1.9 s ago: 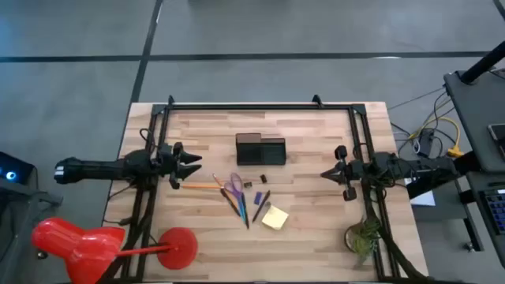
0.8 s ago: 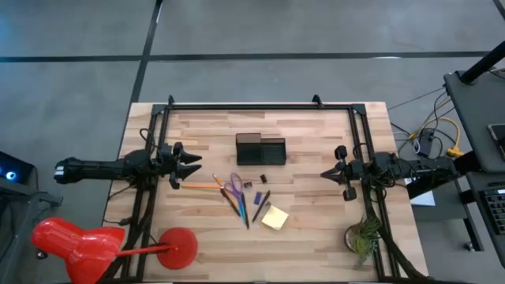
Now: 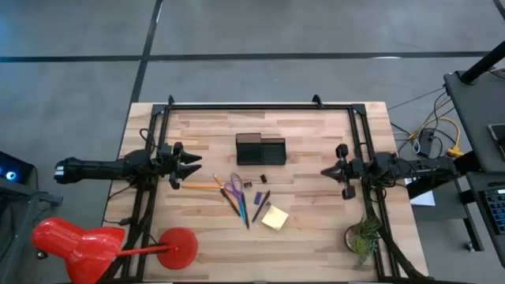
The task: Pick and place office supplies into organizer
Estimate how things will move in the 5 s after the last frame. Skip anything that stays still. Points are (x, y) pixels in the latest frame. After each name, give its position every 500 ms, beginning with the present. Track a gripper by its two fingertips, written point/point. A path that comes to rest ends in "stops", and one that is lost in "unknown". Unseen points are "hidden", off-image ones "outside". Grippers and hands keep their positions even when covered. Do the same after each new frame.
yellow sticky note pad: (275, 218) (275, 218) (275, 218) (275, 218) (275, 217) (275, 217) (268, 213) (264, 210) hidden (274, 151) (274, 155)
black binder clip: (267, 206) (267, 206) (267, 206) (267, 206) (267, 206) (267, 206) (266, 199) (266, 193) stops
robot's right gripper: (320, 171)/(320, 171) (315, 175)/(315, 175) (293, 181)/(293, 181) (289, 232)/(290, 232) (269, 233)/(281, 235) (273, 221)/(285, 223) (275, 215)/(280, 215) (277, 200)/(277, 200) (287, 159)/(288, 159) (275, 142)/(275, 142) (278, 149)/(279, 149)

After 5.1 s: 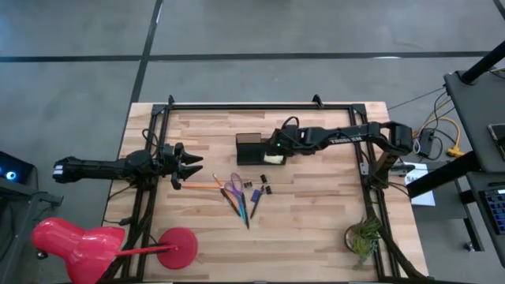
black binder clip: (268, 190) (268, 190) (268, 190) hidden hidden hidden hidden hidden hidden hidden (247, 157)
robot's right gripper: (278, 149)/(282, 149) (271, 182)/(279, 178) (268, 186)/(275, 184) (265, 190)/(272, 187) (268, 191)/(274, 189) (269, 193)/(273, 191) (264, 189)/(265, 189) (256, 161)/(256, 161) (251, 158)/(251, 158) (253, 164)/(260, 161) (263, 179)/(270, 174)

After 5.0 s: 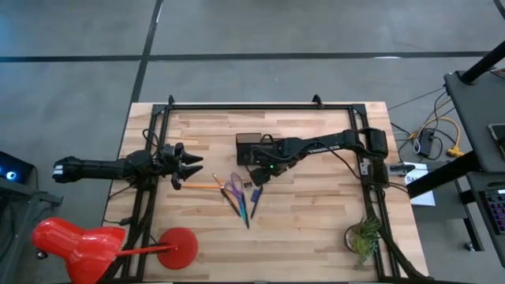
orange pencil: (202, 187) (202, 187) (202, 187) (202, 187) (202, 187) (202, 187) (202, 187) (206, 187) (221, 143) (240, 133) (248, 135)
robot's left gripper: (204, 161)/(203, 168) (199, 153)/(197, 159) (185, 133)/(183, 138) (201, 166)/(201, 174) (212, 177)/(211, 185) (216, 185)/(215, 194) (221, 186)/(220, 193) (225, 187)/(225, 188) (232, 135)/(232, 136) (247, 124)/(247, 124) (253, 119)/(254, 120)
robot's right gripper: (263, 179)/(270, 174) (261, 176)/(269, 173) (262, 178)/(269, 175) (262, 178)/(268, 175) (262, 179)/(268, 175) (262, 179)/(268, 175) (262, 179)/(268, 175) (261, 176)/(267, 172) (272, 135)/(277, 133) (276, 138)/(282, 135) (278, 139)/(283, 136)

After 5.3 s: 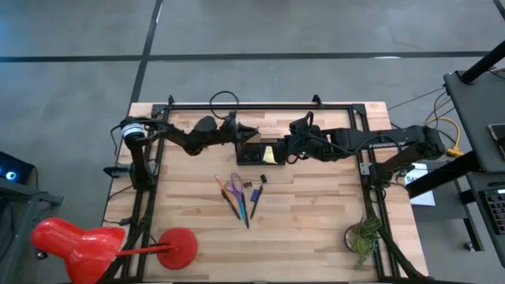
black binder clip: (264, 179) hidden hidden hidden hidden hidden hidden (252, 157) (252, 157) hidden hidden
robot's left gripper: (258, 130)/(258, 131) (244, 133)/(245, 140) (216, 138)/(215, 148) (210, 139)/(210, 148) (210, 143)/(209, 152) (209, 147)/(210, 155) (223, 169)/(222, 177) (220, 169)/(219, 178) (213, 161)/(212, 170) stops
robot's right gripper: (278, 140)/(283, 138) (271, 178)/(277, 173) (263, 180)/(270, 176) (263, 178)/(266, 177) (257, 162)/(257, 162) (252, 154)/(254, 154) (259, 174)/(262, 164) (250, 193)/(250, 182) (249, 188)/(249, 181) (244, 180)/(244, 180) (246, 187)/(246, 185)

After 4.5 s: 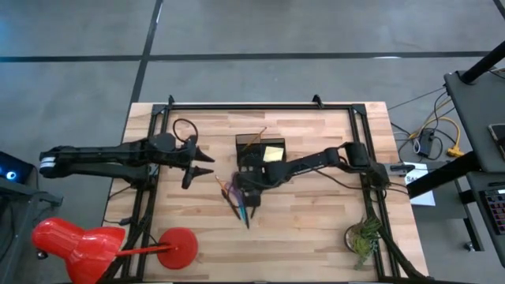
robot's right gripper: (244, 180)/(244, 180) (246, 187)/(246, 185) (246, 190)/(246, 180) (246, 183)/(246, 180) (246, 167)/(246, 167) (247, 154)/(248, 153) (260, 180)/(260, 175) (260, 203)/(255, 195) (257, 212)/(252, 206) (258, 209)/(253, 205) (259, 198)/(259, 197)

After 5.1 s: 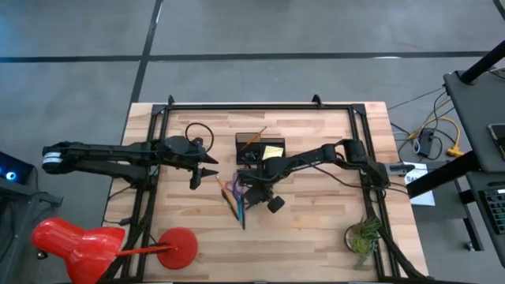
black pen: (256, 197) hidden (267, 122) (265, 126) (261, 132) (258, 137) stops
robot's left gripper: (218, 162)/(218, 171) (220, 160)/(220, 169) (219, 159)/(219, 167) (214, 160)/(214, 168) (211, 161)/(212, 169) (211, 162)/(211, 170) (212, 168)/(211, 176) (210, 180)/(209, 187) (206, 177)/(205, 184) (206, 176)/(206, 183) (207, 172)/(208, 178)
robot's right gripper: (260, 197)/(259, 196) (250, 182)/(250, 181) (273, 129)/(273, 128) (263, 126)/(263, 126) (259, 133)/(259, 133) (256, 137)/(254, 134) (249, 137)/(248, 132) (242, 191)/(243, 185) (256, 190)/(253, 185) (255, 184)/(253, 179) (248, 190)/(254, 190)

